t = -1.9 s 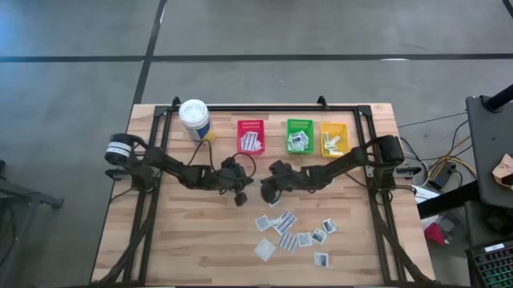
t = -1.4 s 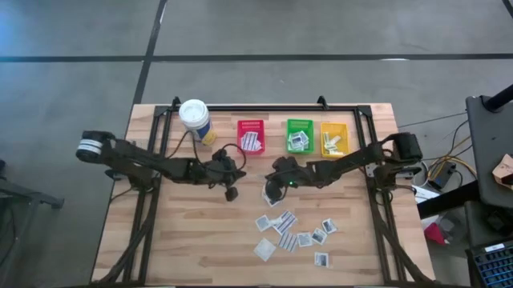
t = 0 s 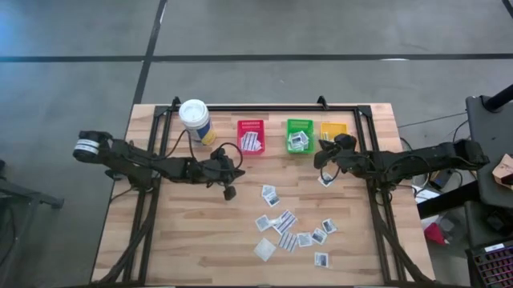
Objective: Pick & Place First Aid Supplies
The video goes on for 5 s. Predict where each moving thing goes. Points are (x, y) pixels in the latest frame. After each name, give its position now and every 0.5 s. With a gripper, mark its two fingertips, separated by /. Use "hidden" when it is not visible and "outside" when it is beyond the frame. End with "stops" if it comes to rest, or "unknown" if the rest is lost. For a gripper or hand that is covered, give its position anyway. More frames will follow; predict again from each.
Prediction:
small white wipe packet: (263, 223) (263, 223) (263, 223) (263, 223) (263, 223) (263, 223) (263, 223) (265, 219) (267, 215) (268, 212) (267, 211)
robot's left gripper: (244, 172)/(244, 172) (244, 172)/(244, 172) (244, 175)/(244, 175) (251, 185)/(251, 185) (261, 202)/(261, 202) (263, 219)/(263, 219) (261, 227)/(261, 227) (260, 226)/(260, 226) (263, 214)/(263, 214) stops
robot's right gripper: (319, 141)/(319, 141) (330, 144)/(330, 144) (330, 148)/(330, 148) (329, 148)/(332, 148) (317, 151)/(321, 149) (308, 164)/(310, 162) (295, 174)/(298, 172) (287, 184)/(289, 183) (277, 199)/(279, 197) (272, 201)/(275, 199) (269, 207)/(272, 204)

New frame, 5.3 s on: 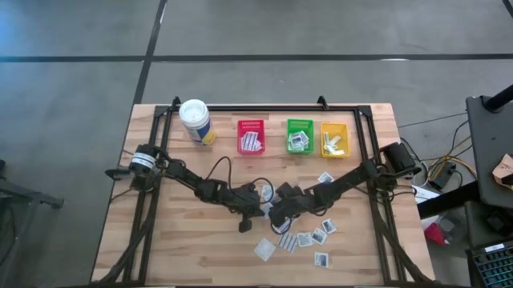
small white wipe packet: (267, 210) (267, 210) (267, 210) (267, 210) (267, 210) (269, 200) (272, 186) (279, 165) (293, 134) (294, 138) (295, 139)
robot's left gripper: (262, 214)/(262, 214) (262, 213)/(262, 214) (262, 214)/(262, 214) (262, 214)/(262, 214) (263, 213)/(263, 213) (260, 211)/(260, 211) (252, 204)/(252, 204) (245, 199)/(245, 199) stops
robot's right gripper: (270, 209)/(273, 206) (270, 213)/(273, 211) (266, 215)/(268, 212) (268, 212)/(269, 211) (268, 212)/(268, 211) (273, 209)/(273, 209) (273, 194)/(273, 194) (278, 166)/(278, 166) (293, 140)/(293, 140) (297, 142)/(297, 142) (297, 143)/(299, 142)

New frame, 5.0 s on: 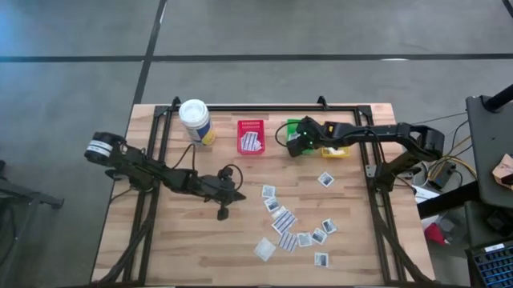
robot's left gripper: (245, 197)/(245, 197) (248, 198)/(248, 198) (258, 197)/(258, 198) (263, 189)/(263, 189) (264, 185)/(264, 185) (265, 187)/(265, 187) (259, 186)/(259, 186) (254, 185)/(254, 185) stops
robot's right gripper: (297, 143)/(299, 142) (298, 144)/(302, 142) (293, 165)/(295, 162) (286, 175)/(288, 173) (279, 183)/(281, 182) (278, 184)/(280, 183) (277, 187)/(280, 185) (273, 187)/(276, 184) (273, 187)/(276, 184) (268, 189)/(271, 187) (267, 191)/(270, 190)

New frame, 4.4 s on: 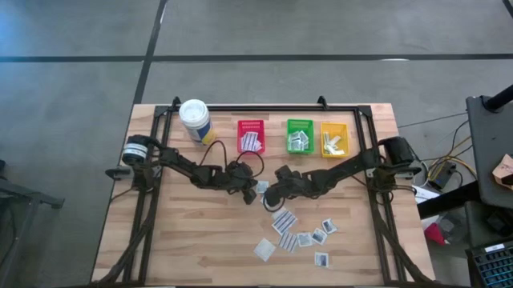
small white wipe packet: (262, 186) (262, 187) (262, 187) (261, 187) hidden hidden (260, 190) (264, 185) (278, 173) (289, 158) (294, 140)
robot's right gripper: (268, 189)/(271, 187) (267, 191)/(270, 190) (267, 190)/(270, 190) (267, 188)/(270, 188) (260, 191)/(264, 191) (261, 188)/(262, 188) (261, 188)/(261, 188) (266, 185)/(266, 185) (279, 177)/(279, 177) (289, 159)/(289, 159) (294, 139)/(294, 139)

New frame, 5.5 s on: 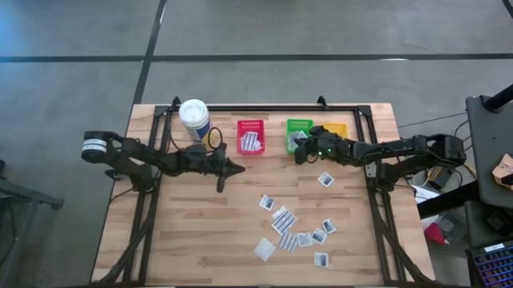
robot's left gripper: (245, 169)/(245, 169) (245, 171)/(245, 171) (248, 176)/(248, 176) (248, 178)/(248, 178) (249, 177)/(249, 177) (249, 179)/(249, 179) (249, 183)/(249, 183) (251, 183)/(251, 183) (252, 183)/(252, 183) (252, 187)/(252, 187) (254, 189)/(254, 189)
robot's right gripper: (294, 140)/(294, 140) (297, 134)/(297, 134) (298, 139)/(298, 139) (299, 143)/(299, 143) (300, 142)/(302, 141) (298, 150)/(301, 148) (302, 177)/(304, 175) (319, 177)/(321, 175) (325, 182)/(326, 182) (328, 181)/(328, 181) (320, 183)/(320, 183)

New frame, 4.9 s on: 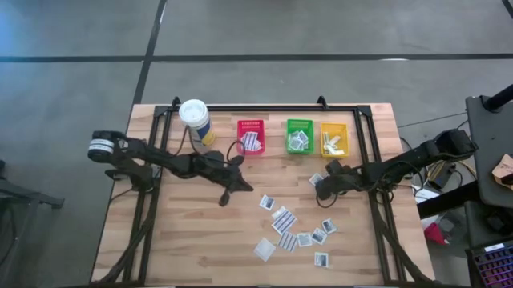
small white wipe packet: (317, 180) (313, 181) (303, 182) (292, 184) (284, 185) (284, 185) (284, 186) (284, 186) (283, 187) (282, 189) (281, 191)
robot's left gripper: (252, 189)/(252, 189) (264, 190)/(264, 190) (270, 186)/(270, 186) (272, 183)/(272, 183) (272, 183)/(272, 183) (272, 186)/(272, 186) (273, 187)/(273, 187) (281, 188)/(281, 188) (277, 187)/(277, 187) (274, 191)/(274, 191) (273, 192)/(273, 192)
robot's right gripper: (320, 183)/(320, 183) (317, 184)/(317, 184) (306, 186)/(306, 186) (294, 187)/(294, 187) (287, 189)/(287, 189) (284, 186)/(284, 186) (286, 184)/(286, 184) (287, 184)/(287, 184) (290, 185)/(290, 185) (290, 192)/(290, 190) (293, 191)/(290, 187)

